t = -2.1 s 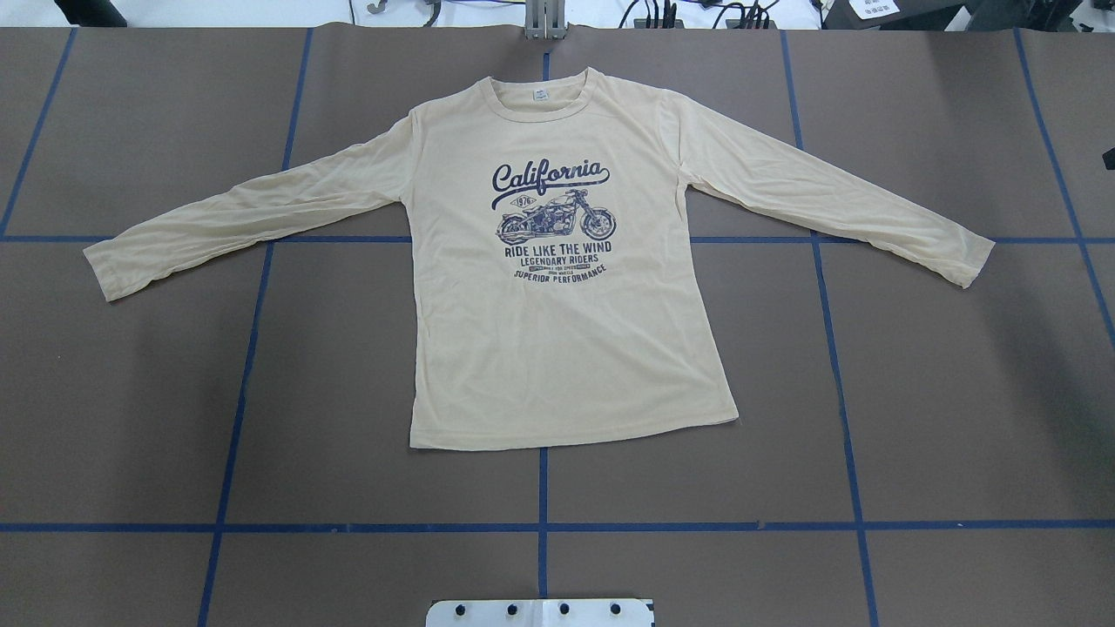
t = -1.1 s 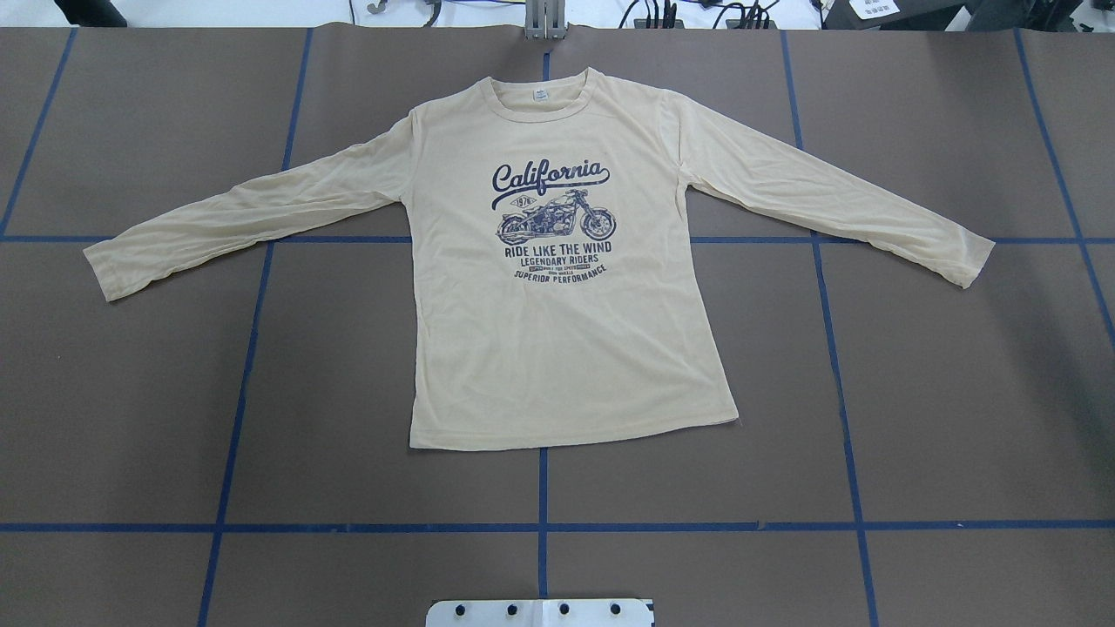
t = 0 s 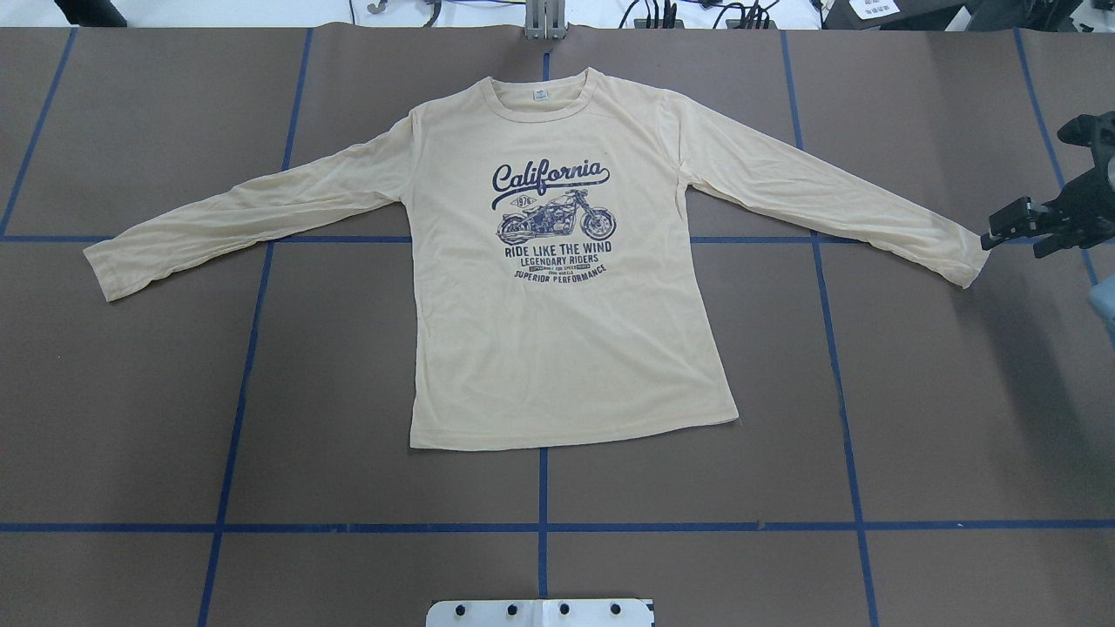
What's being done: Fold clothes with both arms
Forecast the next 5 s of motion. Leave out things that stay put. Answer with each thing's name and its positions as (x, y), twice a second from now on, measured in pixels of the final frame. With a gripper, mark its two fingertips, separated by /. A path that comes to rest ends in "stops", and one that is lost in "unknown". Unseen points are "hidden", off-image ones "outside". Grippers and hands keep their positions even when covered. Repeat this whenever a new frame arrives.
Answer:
cream long-sleeve shirt: (551, 258) (551, 258) (551, 258) (551, 258) (550, 258) (547, 256) (531, 256) (517, 259) stops
robot's left gripper: outside outside outside outside outside outside outside outside outside (14, 221)/(69, 236) (29, 233)/(78, 249)
robot's right gripper: (985, 244)/(1037, 251) (965, 235)/(1010, 239) (963, 237)/(1005, 240) (970, 242)/(1000, 244) (979, 237)/(979, 237) (910, 171)/(910, 171) (673, 123)/(673, 123) (496, 91)/(496, 91) (388, 117)/(406, 126) (363, 99)/(423, 135) (538, 121)/(596, 164)

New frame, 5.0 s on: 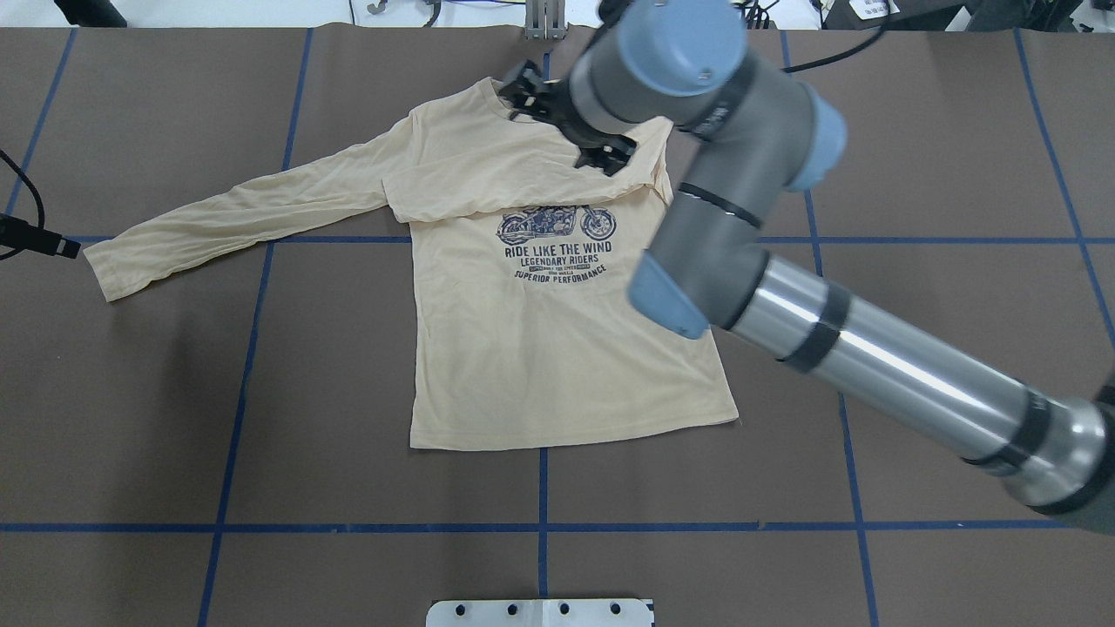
cream long-sleeve shirt: (512, 261) (512, 261) (512, 261) (512, 261) (512, 261) (512, 261) (513, 261) (517, 261) (532, 263) (549, 266) (554, 266)
robot's left gripper: (26, 233)/(76, 250) (54, 224)/(96, 237) (64, 237)/(88, 244) (66, 239)/(89, 246) (72, 242)/(95, 249) (78, 248)/(98, 254) (94, 254)/(94, 254) (154, 234)/(154, 234) (409, 193)/(409, 193) (610, 174)/(610, 174) (654, 175)/(681, 161)
robot's right gripper: (511, 116)/(570, 159) (737, 179)/(797, 212) (812, 194)/(873, 222) (815, 194)/(876, 221) (815, 194)/(875, 222) (816, 195)/(877, 222) (818, 196)/(878, 223) (822, 199)/(883, 226) (875, 201)/(937, 224) (947, 190)/(1011, 205) (951, 188)/(1014, 203)

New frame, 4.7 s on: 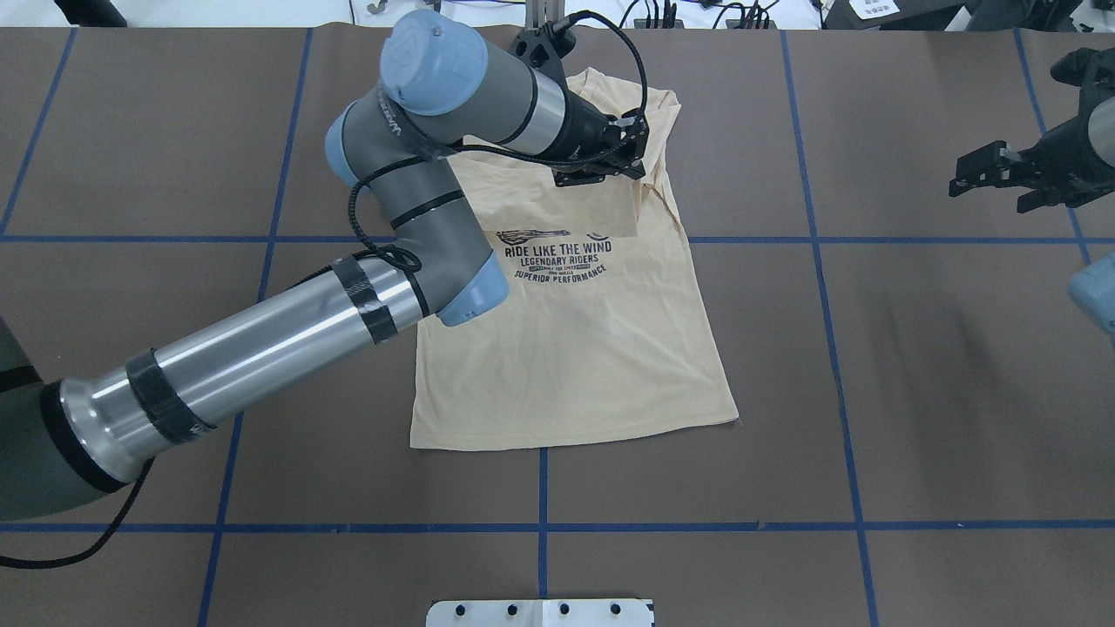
robot's left gripper: (638, 172)/(639, 171) (659, 172)/(690, 155) (594, 182)/(650, 147) (446, 173)/(498, 146) (386, 167)/(438, 145) (379, 169)/(430, 147) (380, 171)/(431, 150) (377, 174)/(428, 153) (378, 183)/(429, 162) (381, 278)/(433, 259) (388, 423)/(435, 407)
robot's right gripper: (953, 190)/(1017, 205) (938, 189)/(1001, 205) (844, 240)/(898, 273) (772, 334)/(821, 374) (734, 382)/(783, 421) (713, 398)/(761, 434) (705, 401)/(750, 435) (711, 404)/(738, 423) (725, 407)/(725, 407) (740, 414)/(741, 414) (742, 435)/(742, 435)

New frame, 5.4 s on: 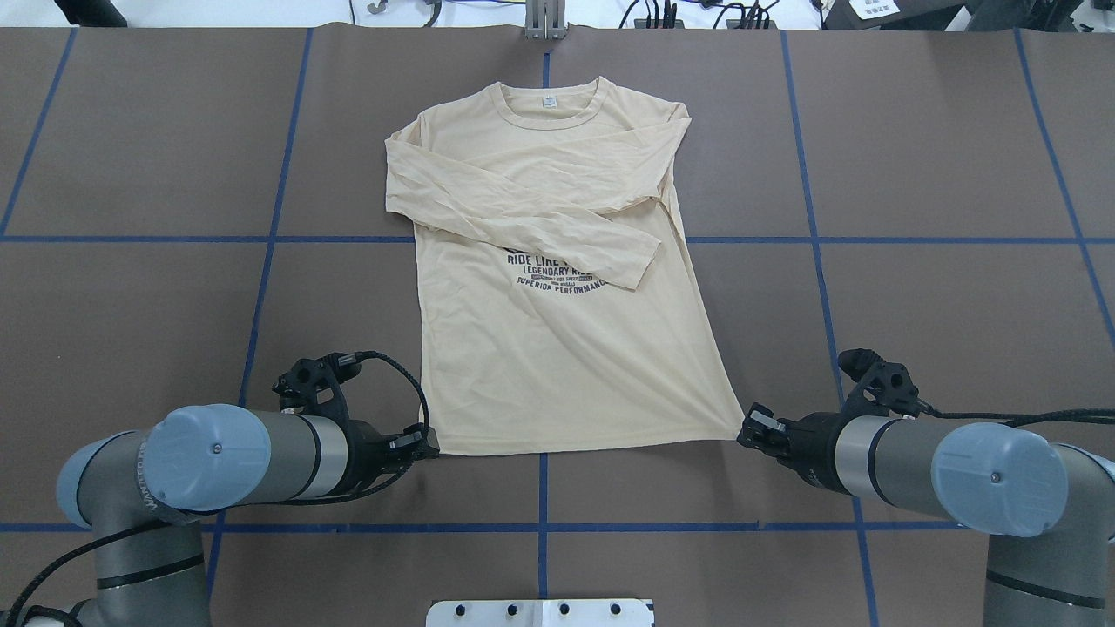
cream long-sleeve shirt: (559, 275) (559, 275) (559, 275) (560, 275) (563, 289) (568, 311) (562, 330) (559, 324) (557, 274) (557, 247) (556, 241)
robot's left gripper: (396, 461)/(436, 446) (406, 465)/(438, 453) (408, 464)/(435, 454) (425, 454)/(425, 454) (430, 434)/(430, 434) (428, 478)/(428, 478) (387, 500)/(388, 500) (399, 466)/(399, 466) (411, 287)/(411, 286) (392, 198)/(392, 198) (398, 160)/(398, 159)
robot's right gripper: (742, 435)/(743, 435) (744, 436)/(744, 436) (744, 436)/(744, 436) (747, 436)/(747, 437) (749, 437)/(749, 437) (761, 468)/(761, 468) (753, 502)/(753, 503) (759, 457)/(760, 457) (726, 289)/(726, 289) (722, 188)/(722, 188) (697, 156)/(697, 157)

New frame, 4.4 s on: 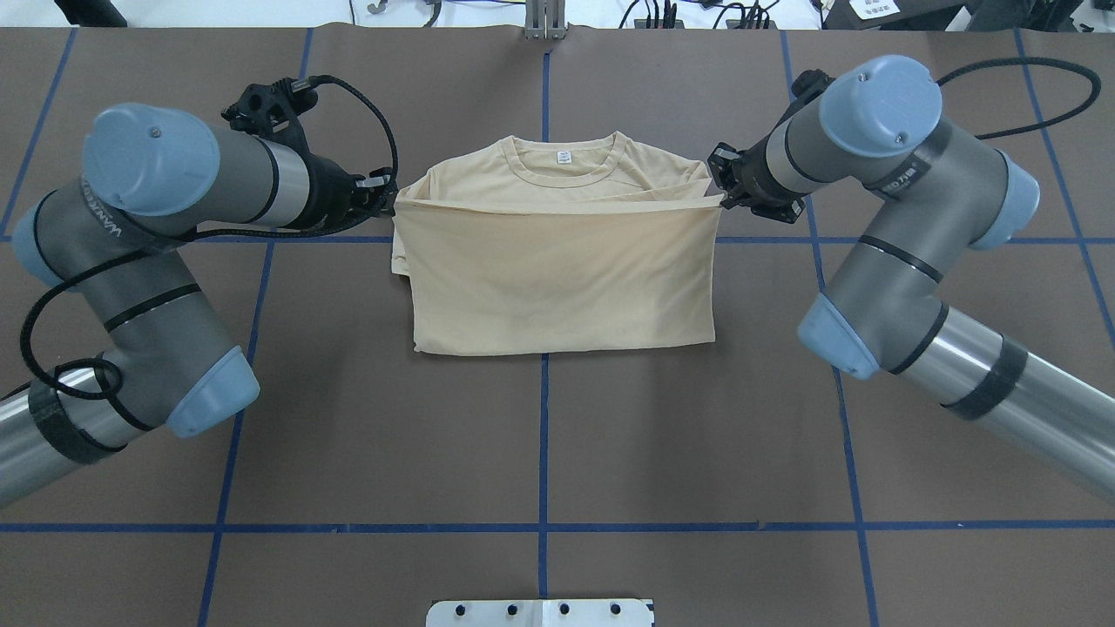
cream long-sleeve shirt: (557, 249) (556, 242) (554, 235) (554, 233) (554, 233) (554, 233) (554, 233) (554, 233) (568, 266) (589, 317) (597, 349)
robot's left gripper: (391, 210)/(392, 210) (398, 166)/(399, 166) (396, 149)/(397, 149) (360, 119)/(391, 105) (321, 102)/(354, 89) (301, 97)/(334, 85) (297, 99)/(331, 88) (297, 101)/(331, 89) (301, 102)/(334, 90) (325, 115)/(357, 101) (383, 178)/(415, 155)
robot's right gripper: (726, 203)/(727, 203) (701, 160)/(701, 160) (690, 148)/(691, 149) (687, 87)/(721, 108) (694, 153)/(742, 193) (682, 242)/(724, 286) (682, 265)/(720, 304) (692, 282)/(713, 304) (713, 303)/(713, 304) (688, 413)/(689, 414) (660, 509)/(676, 523)

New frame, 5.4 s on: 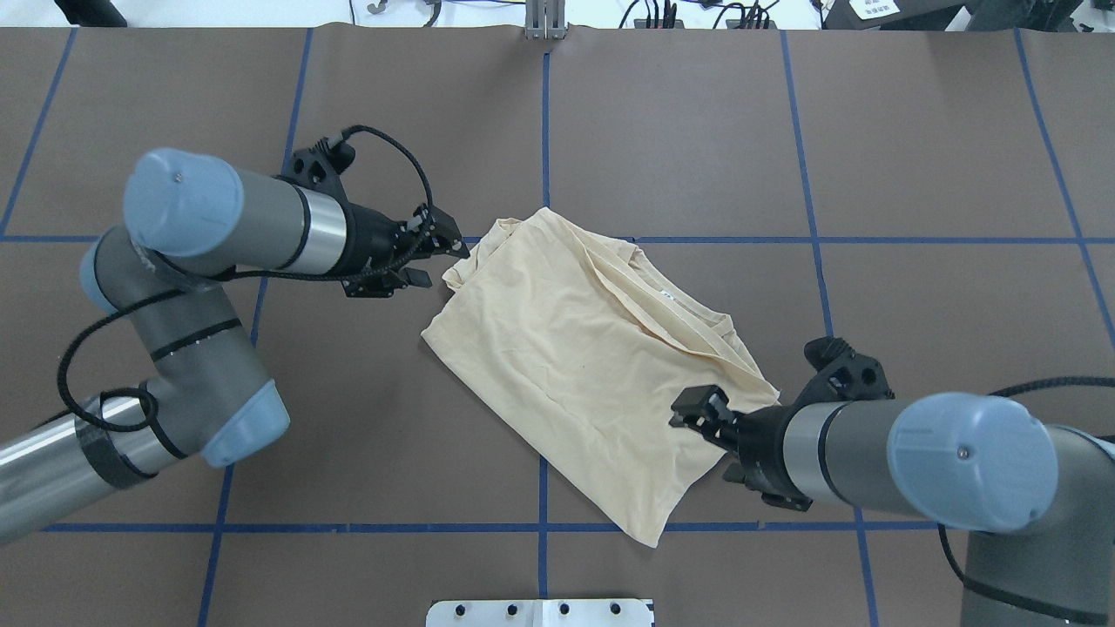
cream long-sleeve shirt: (599, 366) (599, 366) (599, 366) (599, 366) (593, 361) (582, 352) (570, 343) (543, 308) (531, 293) stops
robot's left gripper: (428, 274)/(463, 247) (407, 332)/(440, 313) (415, 355)/(447, 338) (417, 354)/(447, 340) (416, 347)/(443, 335) (429, 335)/(437, 331) (422, 261)/(423, 260) (433, 159)/(436, 159) (414, 137)/(444, 128) (408, 140)/(438, 130) (405, 142)/(435, 133)
robot's right gripper: (676, 427)/(721, 472) (692, 307)/(742, 358) (693, 293)/(744, 340) (695, 293)/(748, 337) (696, 294)/(748, 338) (697, 296)/(749, 340) (696, 300)/(747, 344) (672, 310)/(724, 353) (630, 344)/(680, 388) (606, 398)/(648, 448) (597, 397)/(633, 444)

